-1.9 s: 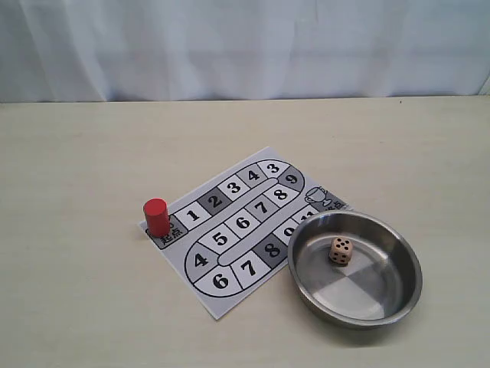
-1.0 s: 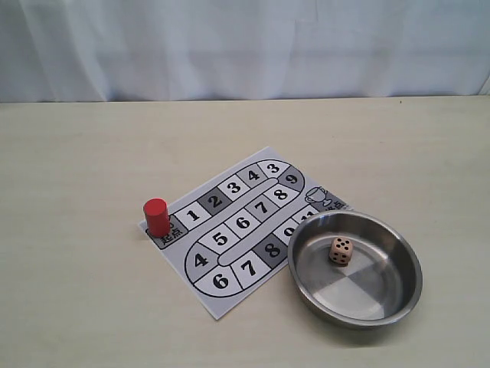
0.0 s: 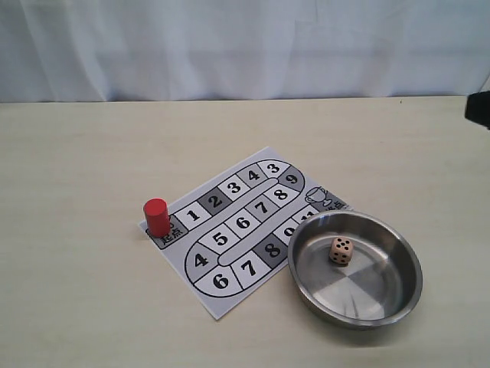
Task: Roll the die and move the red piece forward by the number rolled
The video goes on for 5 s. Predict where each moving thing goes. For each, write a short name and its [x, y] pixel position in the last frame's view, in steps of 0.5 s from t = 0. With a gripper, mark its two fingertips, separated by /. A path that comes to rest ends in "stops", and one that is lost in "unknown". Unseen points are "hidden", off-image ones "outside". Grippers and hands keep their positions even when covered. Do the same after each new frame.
wooden die with black pips: [341, 251] [341, 251] [341, 251] [341, 251] [341, 251] [341, 251] [340, 251] [359, 234] [390, 207] [416, 185] [420, 184]
robot's right gripper: [473, 99]/outside [400, 139]/[430, 139] [329, 194]/[365, 181] [314, 237]/[348, 224] [324, 250]/[359, 241] [319, 252]/[353, 244] [316, 249]/[345, 244] [346, 198]/[370, 190] [434, 161]/[459, 157] [391, 171]/[419, 171] [340, 155]/[371, 153]

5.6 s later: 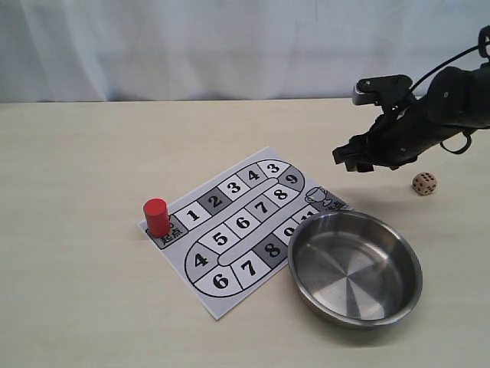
robot's right gripper: [346, 162]/[375, 157] [396, 186]/[398, 186] [443, 184]/[446, 184] [433, 197]/[436, 197] [433, 195]/[435, 195] [415, 180]/[418, 181] [306, 162]/[314, 160] [187, 190]/[229, 172] [119, 193]/[162, 172] [128, 217]/[167, 196] [137, 212]/[160, 199]

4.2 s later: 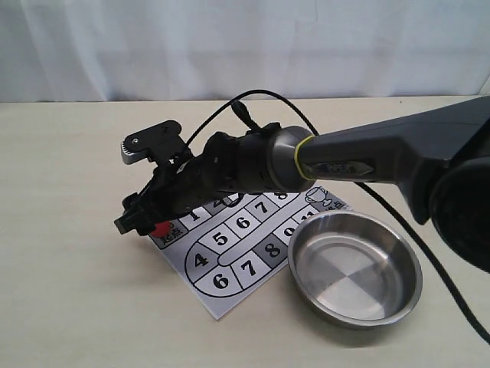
red cylinder game piece: [157, 217] [157, 217] [163, 201] [176, 186] [188, 200] [208, 179] [224, 185] [237, 170] [241, 155] [254, 166] [263, 162]
robot's right gripper: [125, 213]/[167, 191] [135, 213]/[161, 199] [137, 208]/[160, 196] [163, 177]/[186, 168] [168, 194]/[189, 183] [196, 170]/[217, 163] [204, 159]/[225, 152] [222, 173]/[242, 167] [232, 142]/[252, 137] [239, 160]/[258, 155] [250, 137]/[271, 134]

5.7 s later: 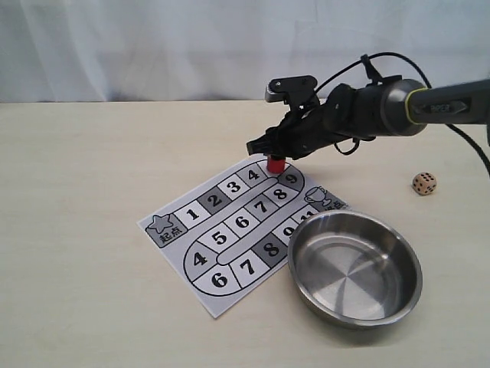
red cylinder game piece: [276, 156] [283, 164] [287, 166] stops
robot's right gripper: [263, 146]/[283, 143] [268, 141]/[287, 135] [274, 160]/[293, 154] [271, 161]/[296, 154] [265, 154]/[300, 147] [295, 122]/[297, 121] [360, 155]/[362, 155] [400, 155]/[403, 155] outside outside outside

